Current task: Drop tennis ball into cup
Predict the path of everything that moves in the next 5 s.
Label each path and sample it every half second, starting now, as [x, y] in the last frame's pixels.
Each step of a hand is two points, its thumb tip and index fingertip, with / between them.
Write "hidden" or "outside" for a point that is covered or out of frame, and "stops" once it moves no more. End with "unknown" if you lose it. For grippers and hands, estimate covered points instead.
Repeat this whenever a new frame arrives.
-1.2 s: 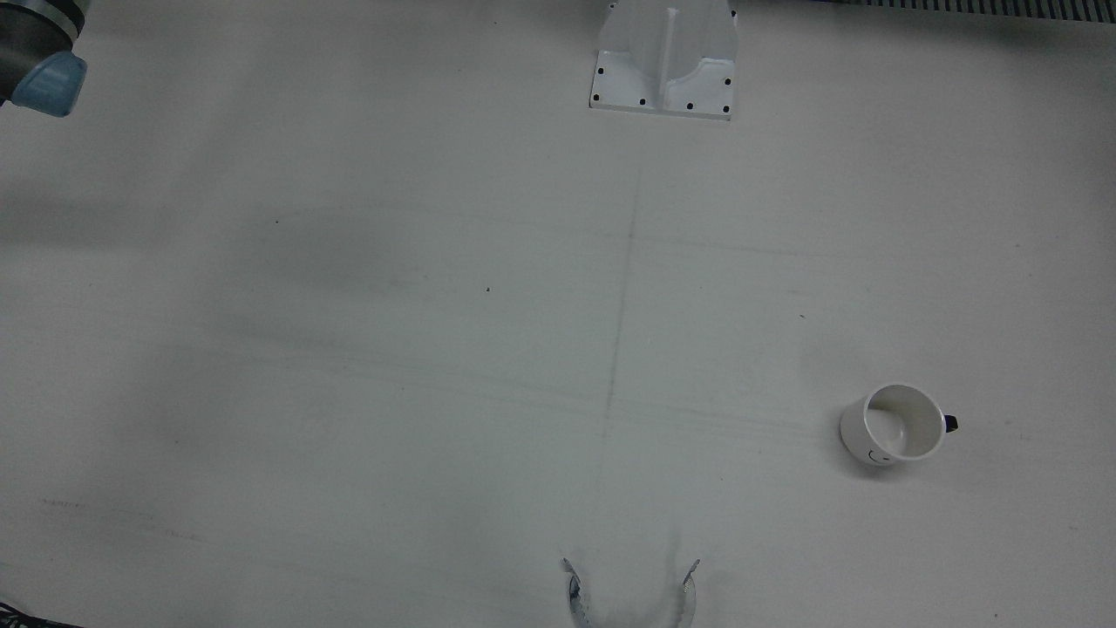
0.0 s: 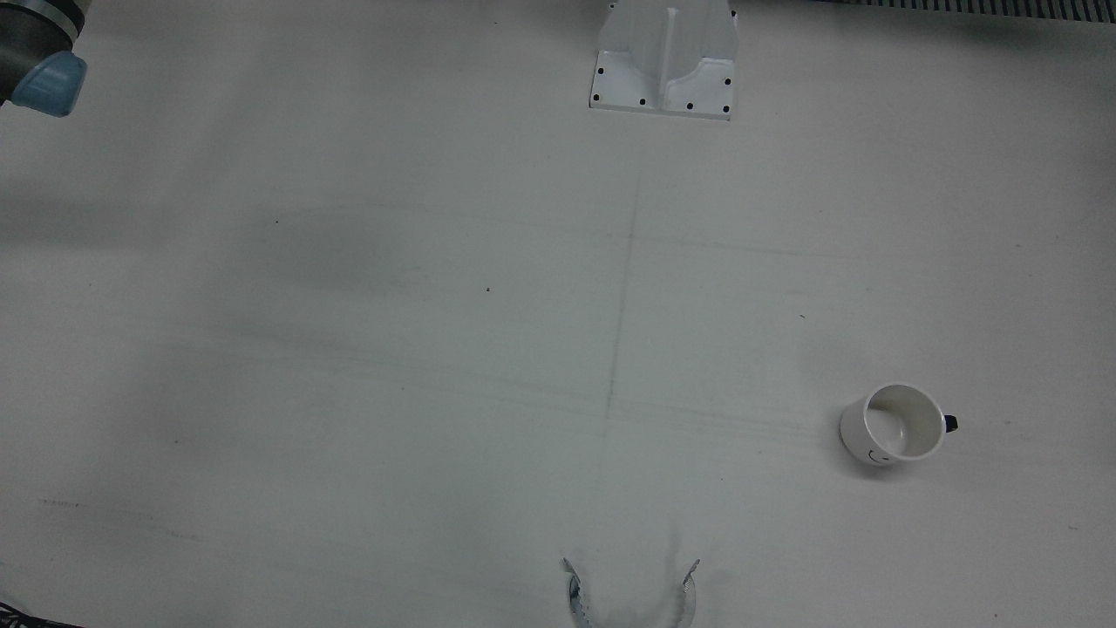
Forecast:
yellow tennis ball: hidden hidden [1114, 461] [1086, 449] [1031, 425] [975, 402] [961, 400] [962, 401] [941, 410] [911, 421] [890, 430]
white five-fingered robot hand: outside outside [1114, 433]/[1095, 469] [1086, 421]/[1060, 457] [1027, 397]/[990, 432] [967, 374]/[921, 407] [953, 372]/[884, 414] [955, 372]/[876, 468] [979, 354]/[877, 489] [1009, 330]/[879, 495] [1053, 354]/[922, 522]

